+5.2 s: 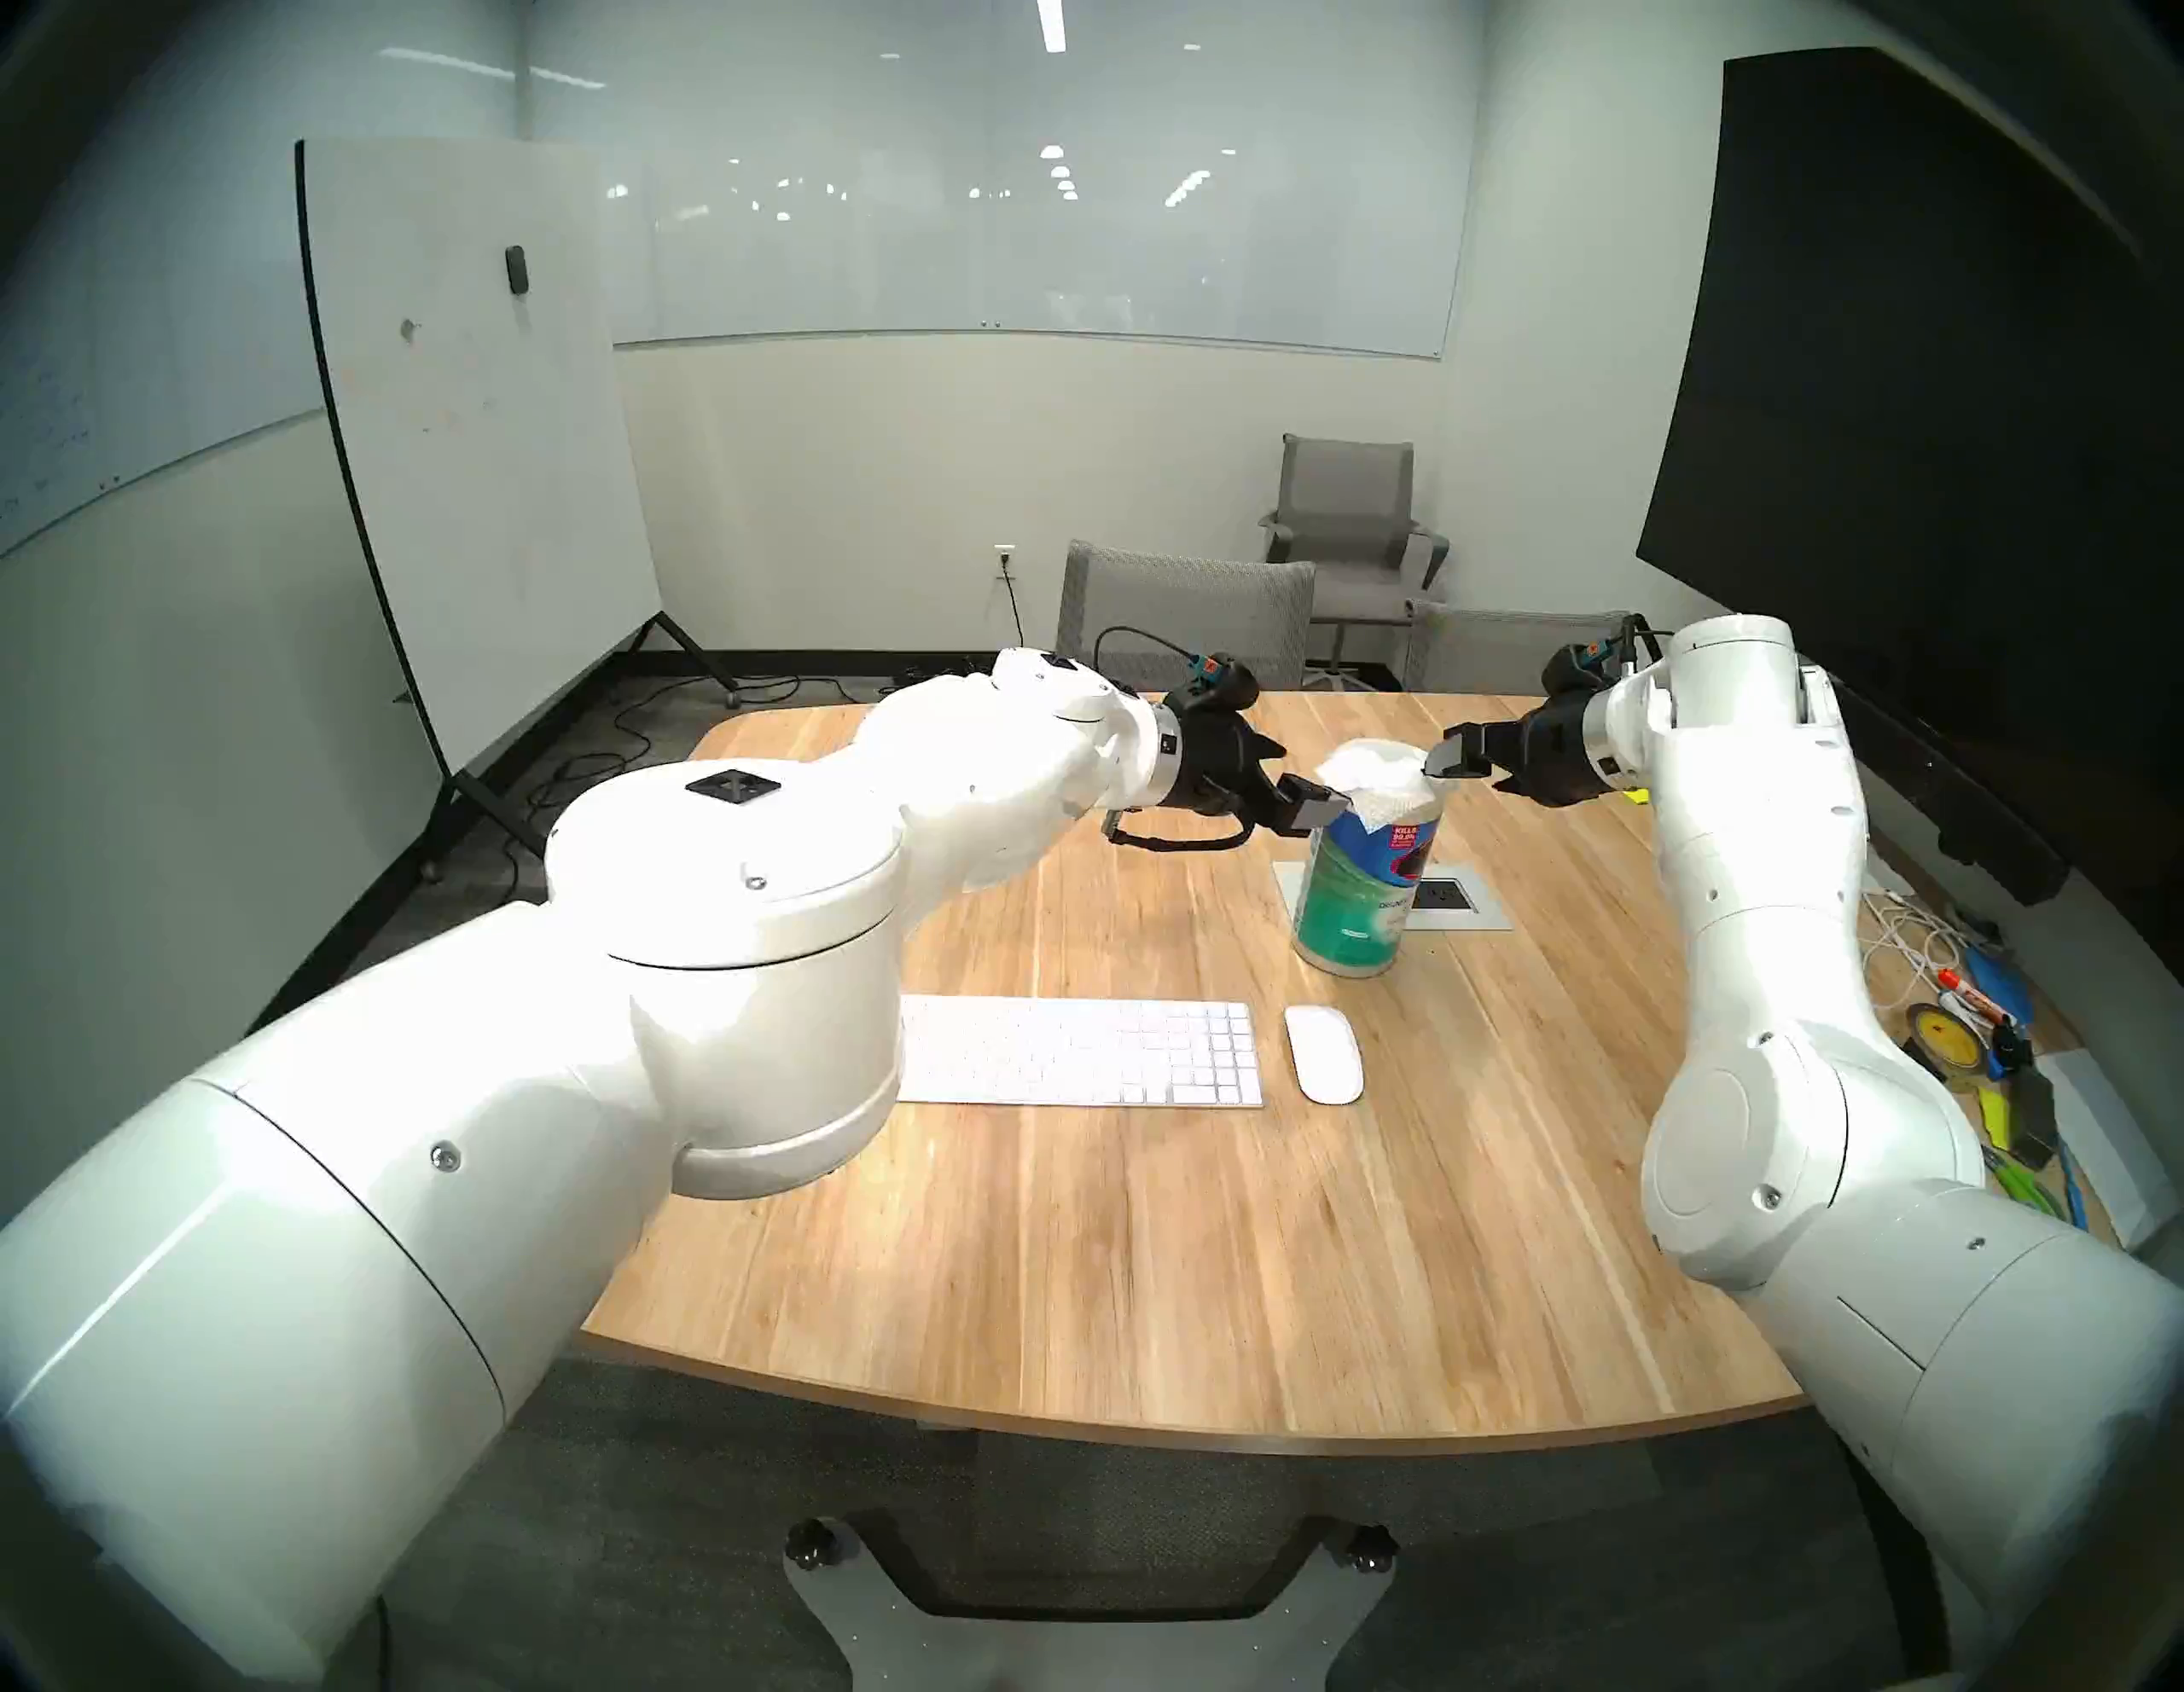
robot's left gripper: (1292, 748)/(1351, 794) (1293, 746)/(1353, 792) (1302, 748)/(1362, 795) (1309, 753)/(1370, 800) (1311, 757)/(1373, 804) (1308, 761)/(1371, 807) (1308, 767)/(1358, 804) (1296, 764)/(1350, 804) (1289, 759)/(1344, 797) (1284, 763)/(1337, 808) (1281, 778)/(1325, 833)

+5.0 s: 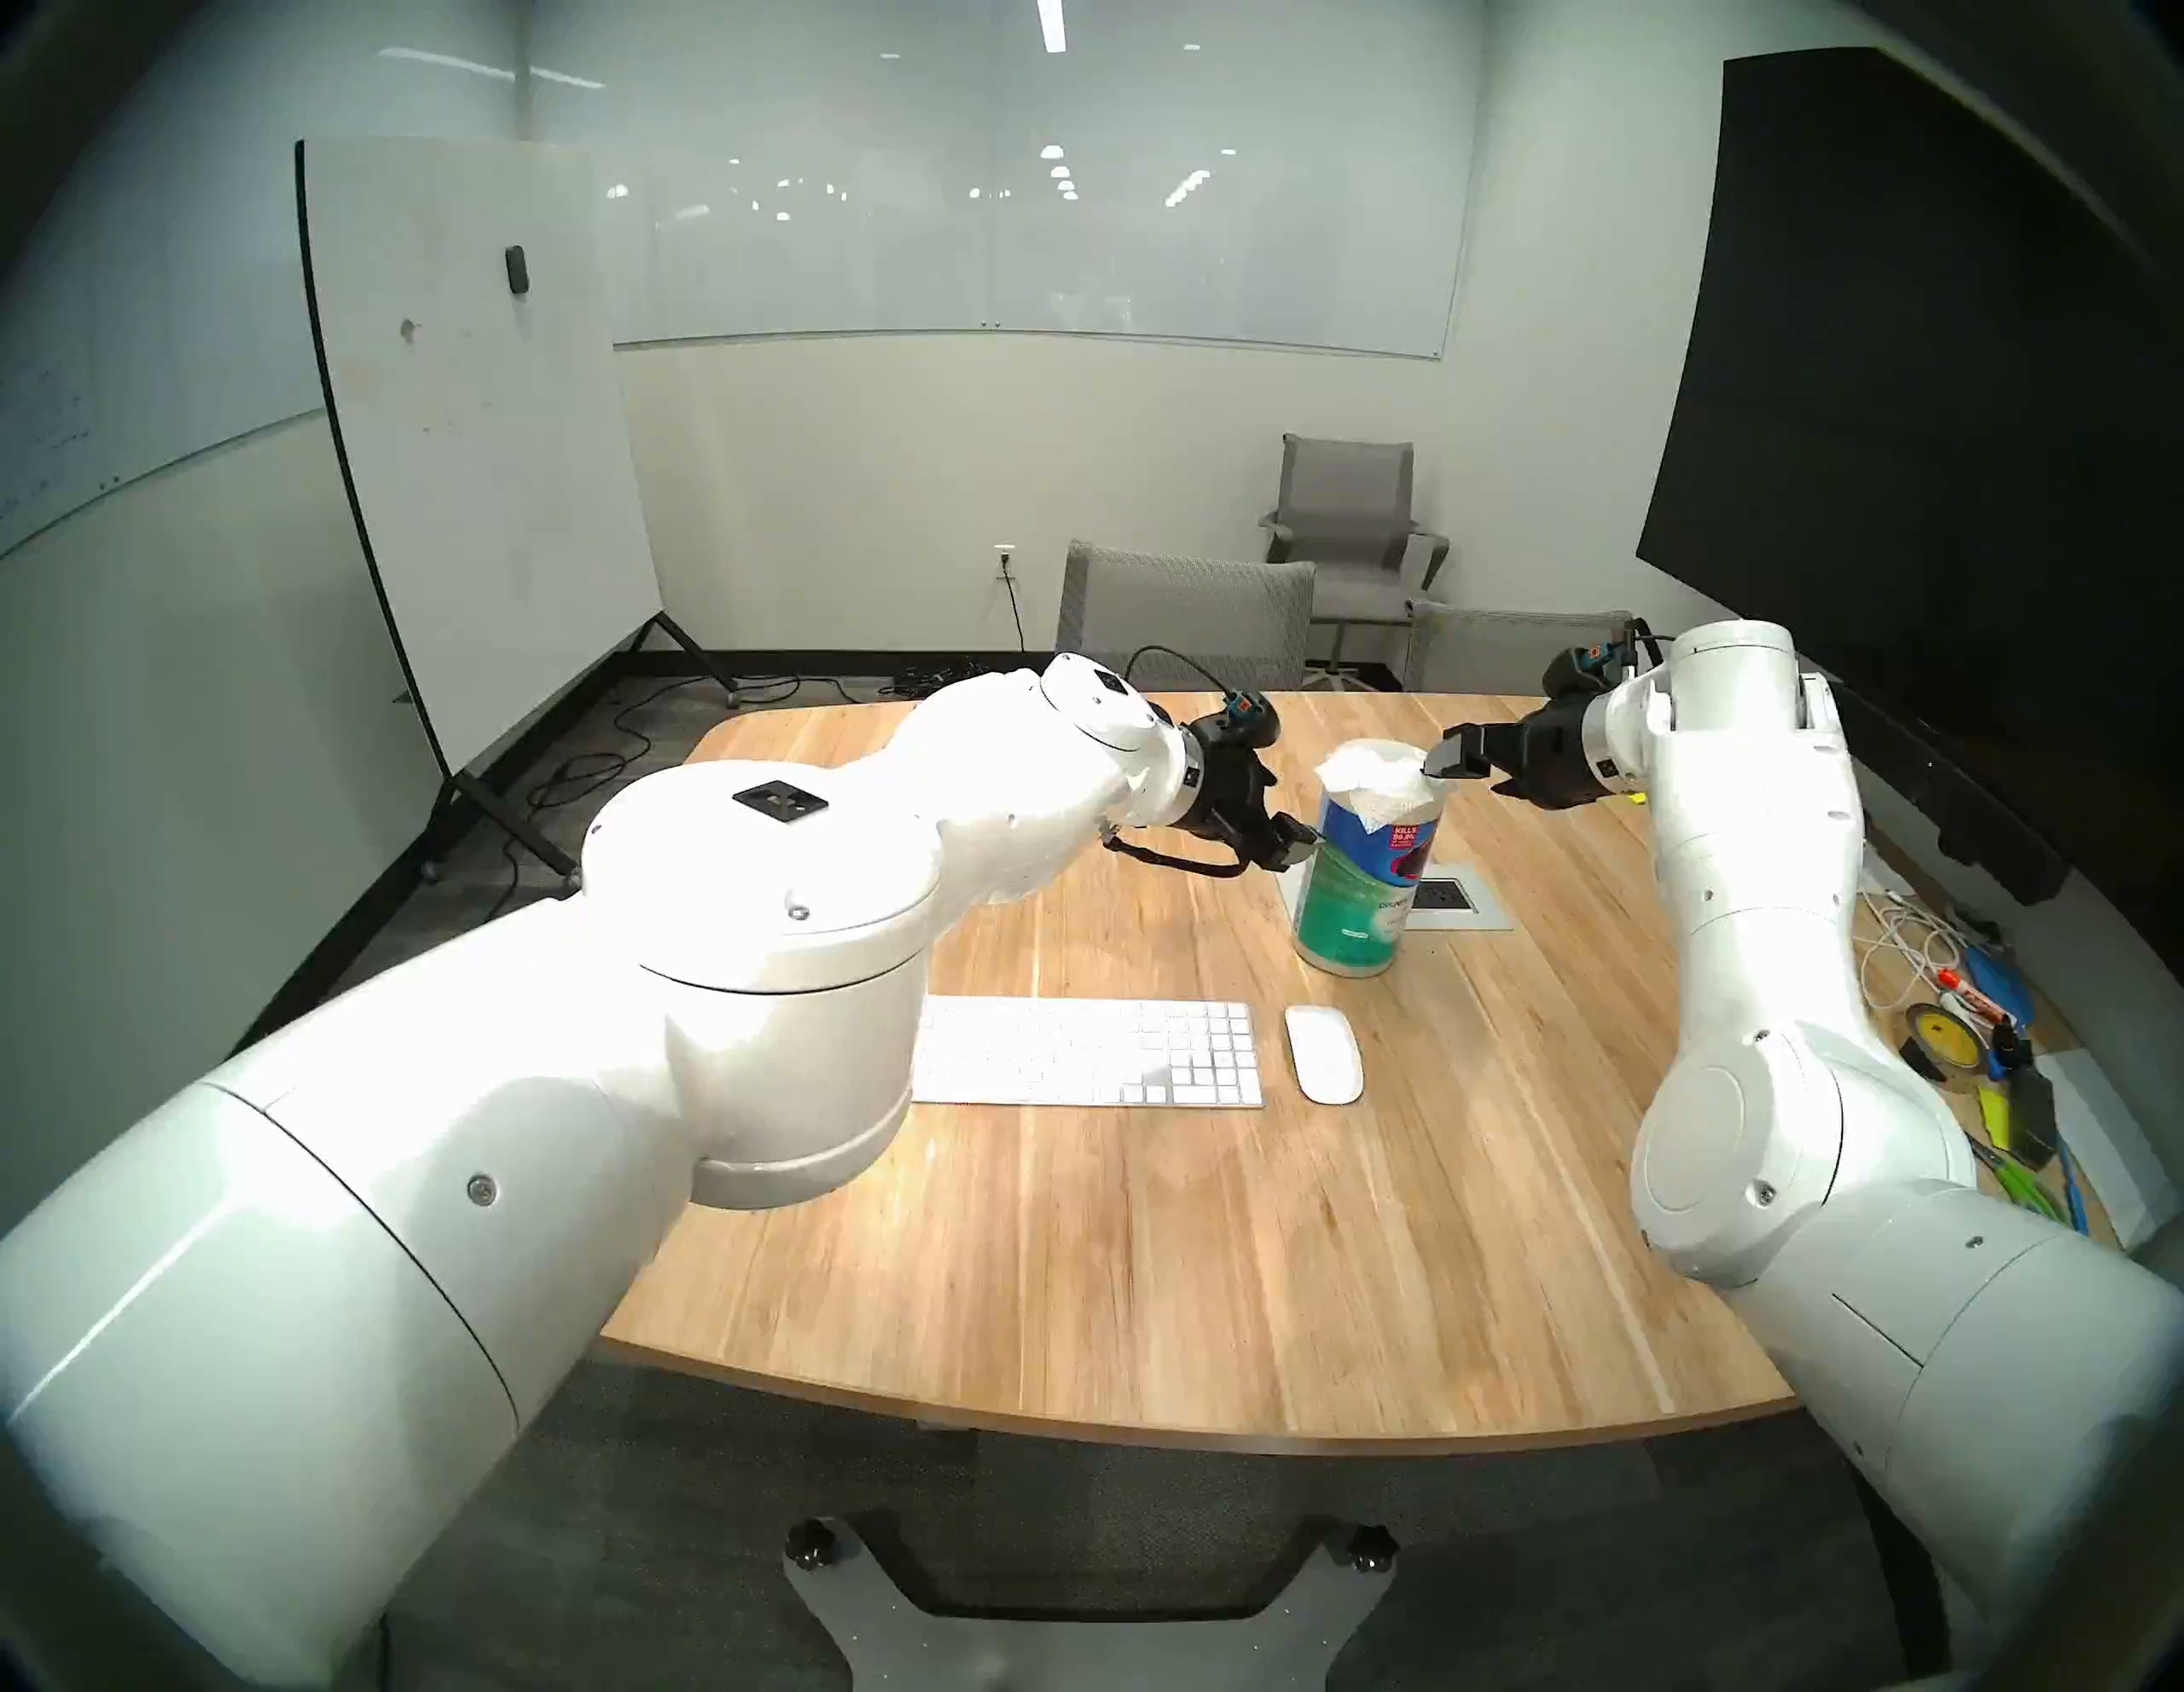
robot's left gripper: (1281, 778)/(1325, 833) (1270, 789)/(1304, 852) (1266, 784)/(1291, 853) (1266, 773)/(1282, 844) (1279, 765)/(1288, 834) (1298, 756)/(1300, 823) (1305, 746)/(1302, 814) (1320, 744)/(1312, 806) (1328, 746)/(1319, 798) stops

